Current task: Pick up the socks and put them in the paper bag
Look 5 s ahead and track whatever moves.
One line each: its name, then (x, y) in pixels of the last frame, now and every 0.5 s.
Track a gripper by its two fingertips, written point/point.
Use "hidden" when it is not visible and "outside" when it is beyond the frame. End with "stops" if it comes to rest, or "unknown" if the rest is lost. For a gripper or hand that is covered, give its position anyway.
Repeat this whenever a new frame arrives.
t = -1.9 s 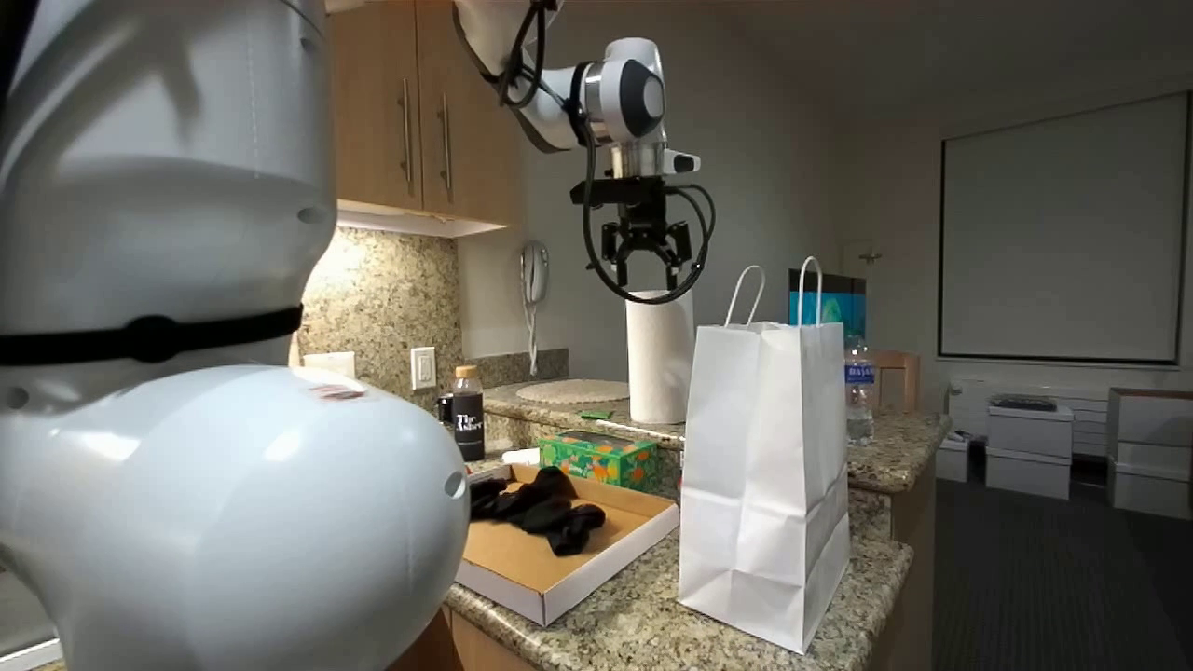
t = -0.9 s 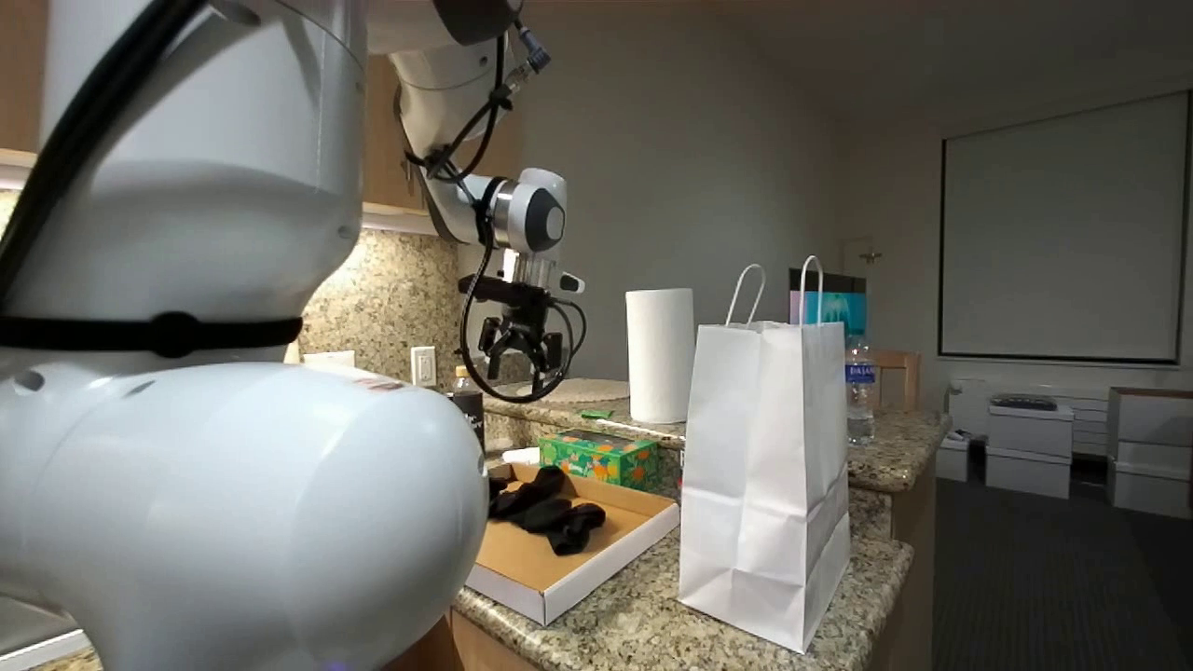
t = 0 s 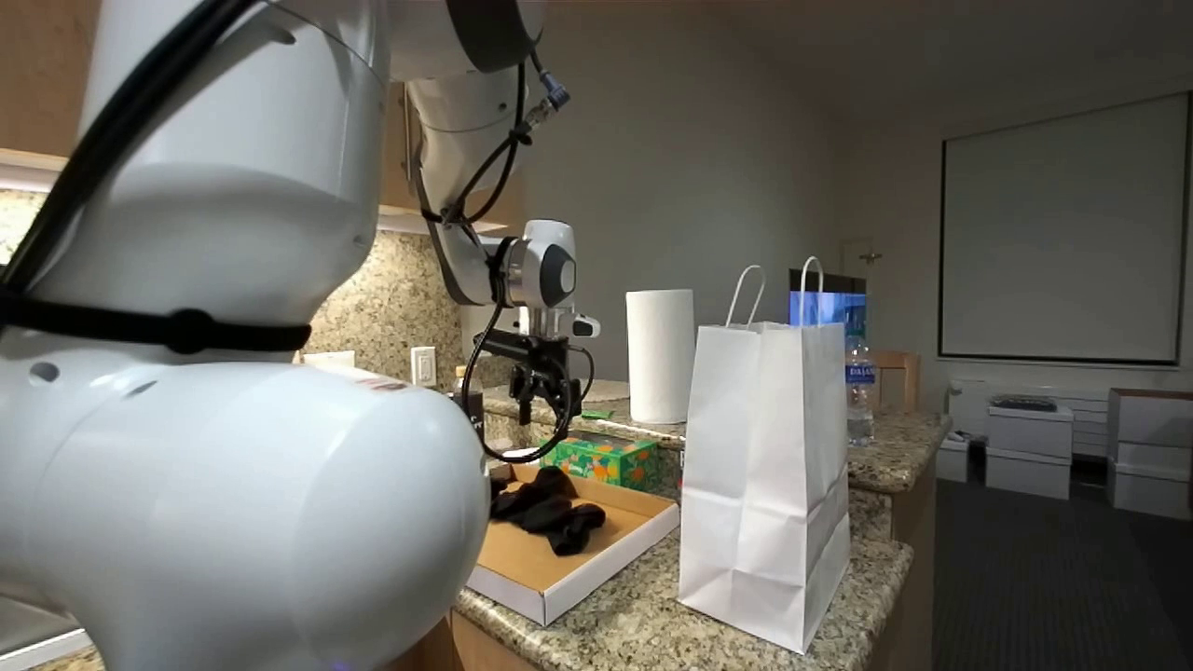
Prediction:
black sock: (565, 526) (565, 526) (565, 526) (565, 525) (569, 524) (564, 466) (559, 409) (564, 333) (596, 236) (663, 247) (729, 258)
gripper: (560, 438)/(526, 425) (565, 486)/(533, 470) (575, 512)/(543, 495) (582, 535)/(554, 518) (576, 533)/(563, 524) (582, 523)/(575, 519) (568, 450)/(561, 447) (551, 334)/(541, 333) (606, 237)/(595, 238) (715, 214)/(702, 214) (766, 245)/(752, 244)

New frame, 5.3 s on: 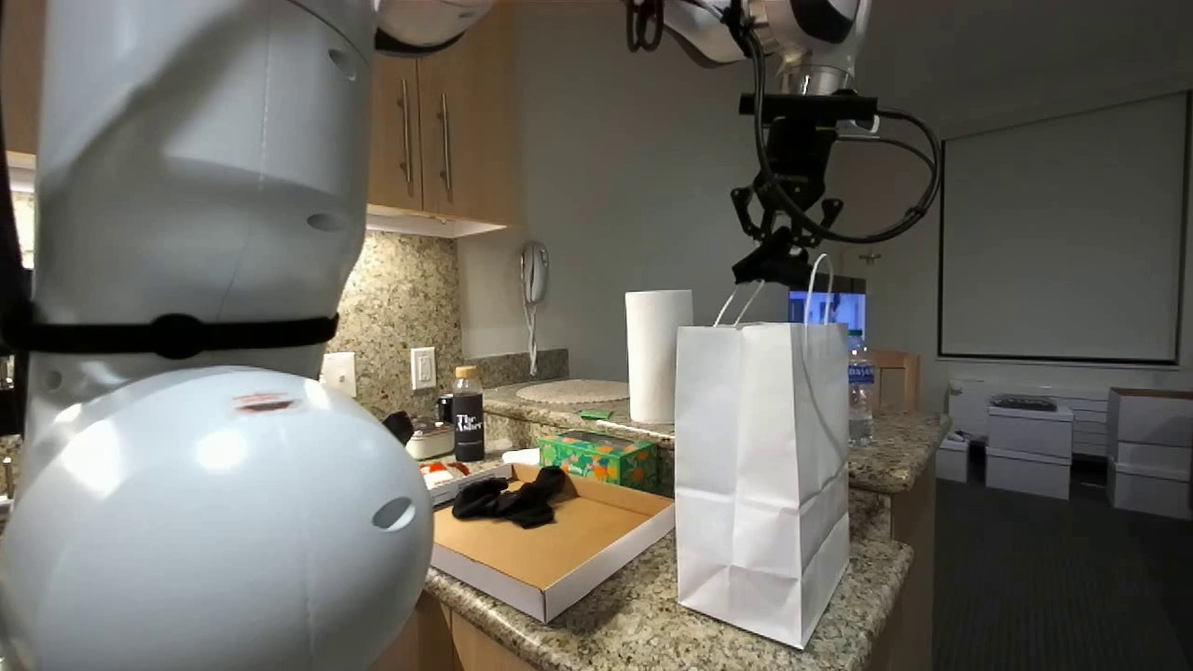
black sock: (774, 265) (776, 268) (779, 272) (796, 243) (801, 252) (805, 263) hidden hidden hidden hidden hidden
gripper: (776, 275)/(762, 272) (777, 304)/(763, 302) (779, 285)/(766, 282) (799, 251)/(785, 247) (807, 265)/(793, 261) (809, 275)/(795, 273) (808, 280)/(780, 279) (800, 269)/(739, 269) (732, 210)/(671, 208) (608, 261)/(557, 258) (555, 372)/(510, 363)

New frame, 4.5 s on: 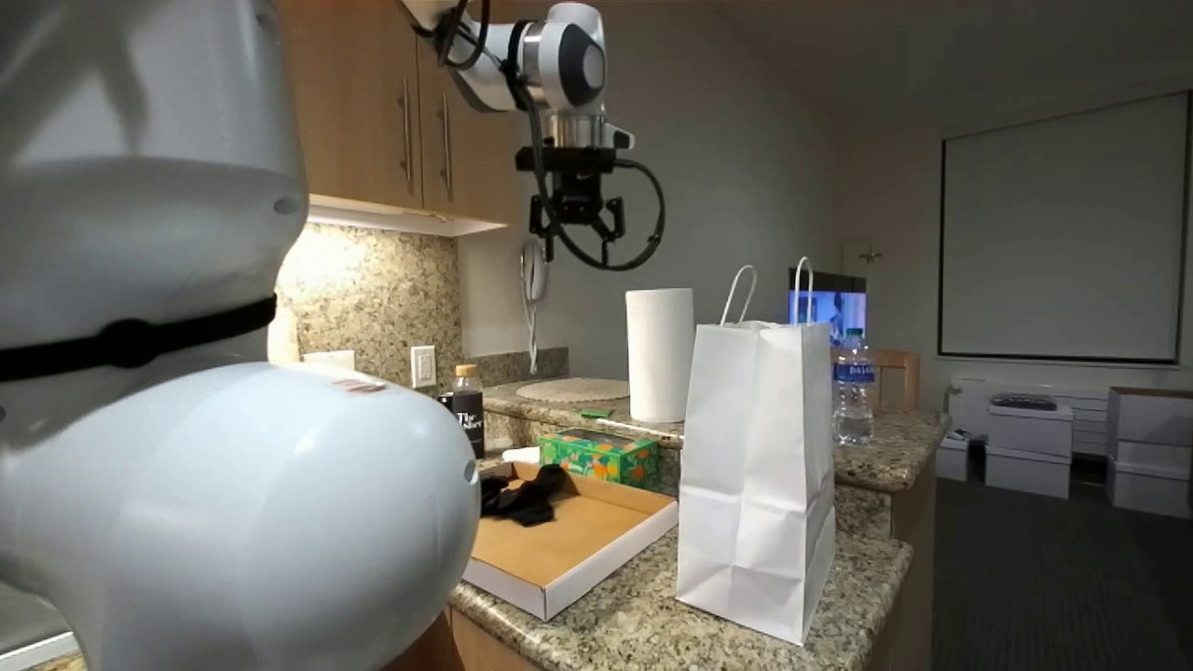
black sock: (533, 496) (533, 496) (533, 496) (533, 496) (532, 497) (529, 498) (529, 496) (521, 440) (556, 353) (594, 264) (632, 175)
gripper: (602, 268)/(552, 265) (554, 379)/(509, 369) (528, 462)/(486, 450) (542, 483)/(503, 472) (541, 509)/(503, 499) (536, 507)/(516, 501) (529, 500)/(522, 498) (523, 440)/(517, 438) (537, 346)/(531, 345) (563, 238)/(555, 237) (636, 168)/(628, 168)

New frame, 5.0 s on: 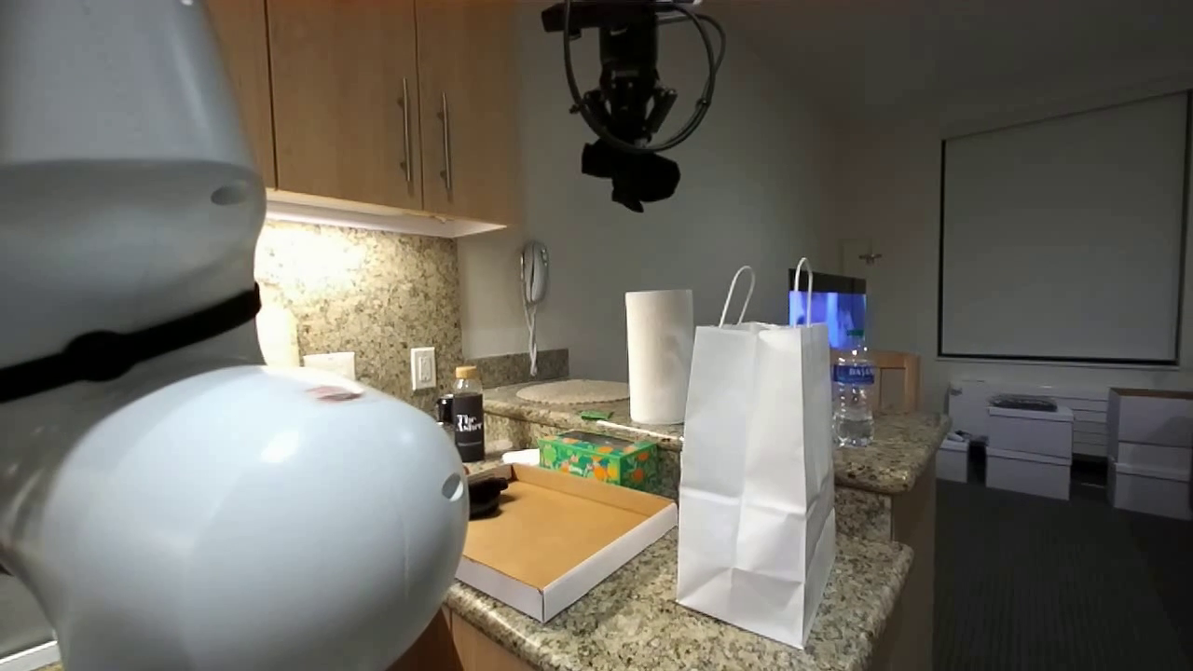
black sock: (632, 175) (687, 196) (742, 216) (748, 258) (755, 267) (763, 267) (772, 267) (781, 268) (777, 269) (781, 272) (766, 327)
gripper: (636, 168)/(628, 168) (704, 168)/(694, 167) (747, 216)/(736, 214) (757, 262)/(746, 260) (768, 276)/(757, 274) (779, 277)/(768, 274) (782, 272)/(772, 268) (791, 275)/(781, 272) (786, 273)/(776, 270) (792, 279)/(781, 276) (796, 282)/(760, 273)

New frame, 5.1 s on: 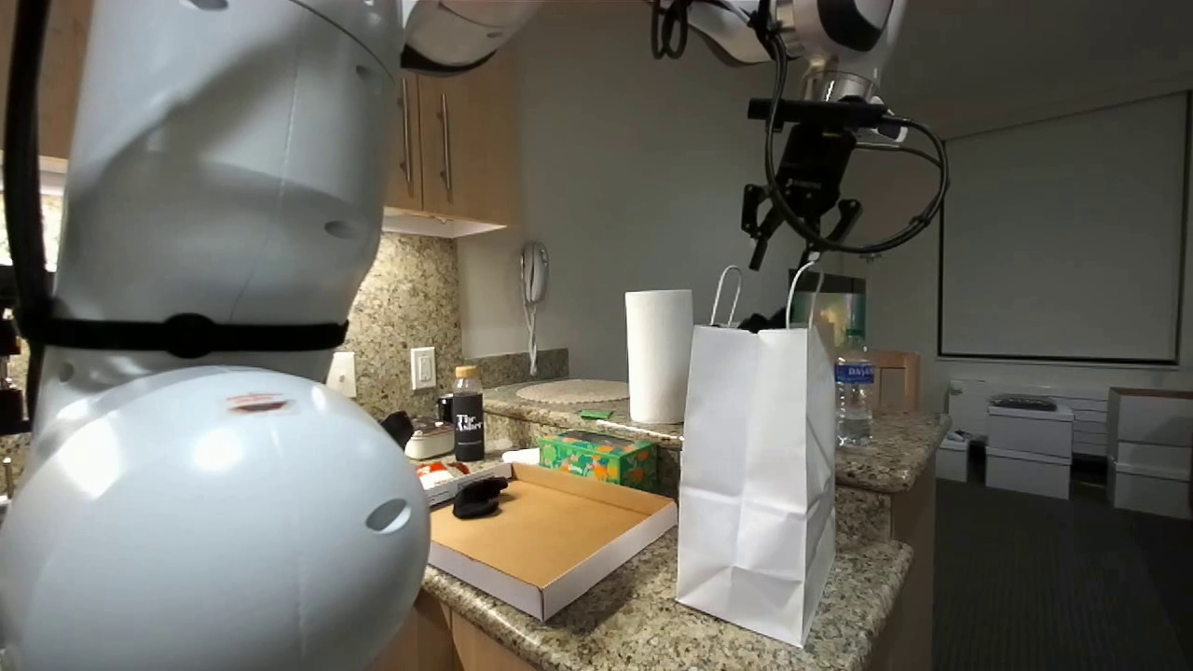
gripper: (797, 281)/(757, 272) (810, 264)/(744, 251) (767, 205)/(702, 199) (644, 231)/(588, 224) (556, 313)/(505, 307) (521, 412)/(474, 412) (514, 475)/(468, 475) (511, 485)/(465, 484) (501, 491)/(455, 491) (491, 503)/(460, 504) (489, 502)/(481, 503)

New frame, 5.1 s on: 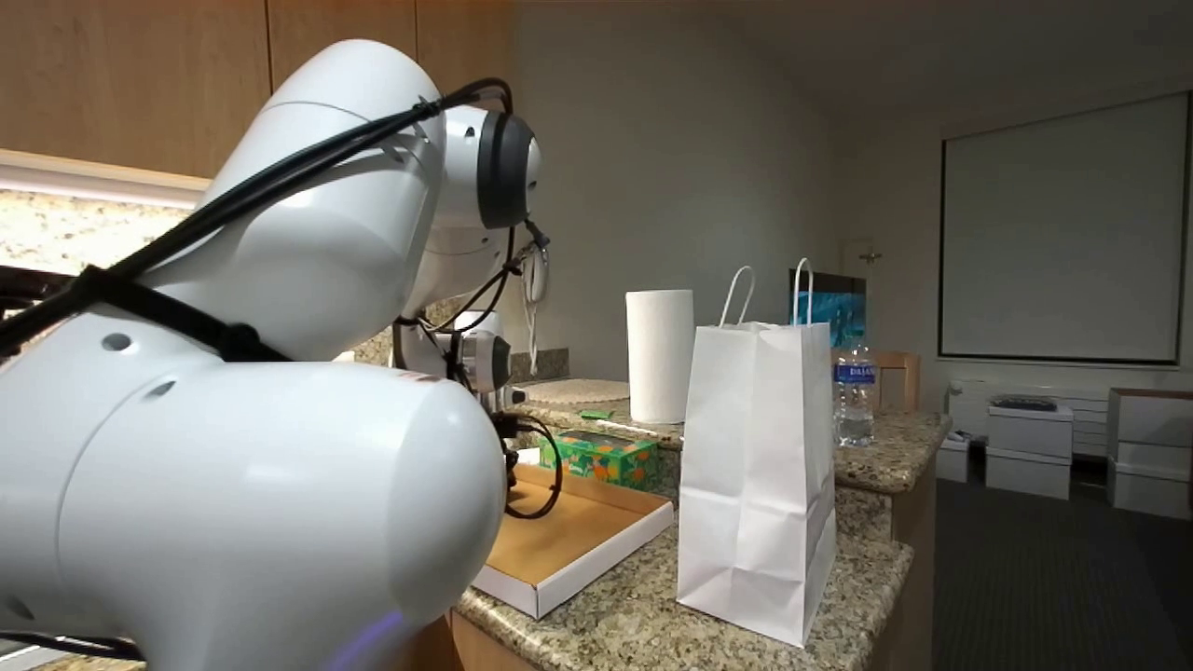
black sock: (487, 496) (496, 478) (494, 412) (565, 313) (655, 241) (720, 226) (751, 248) (774, 272) (770, 293) hidden hidden
gripper: (489, 502)/(483, 502) (502, 488)/(498, 488) (493, 420)/(487, 420) (558, 311)/(553, 311) (658, 239)/(652, 239) (725, 224)/(719, 224) (762, 246)/(755, 246) (766, 285)/(760, 284) (767, 297)/(753, 296) (792, 251)/(744, 251) (726, 203)/(666, 207)

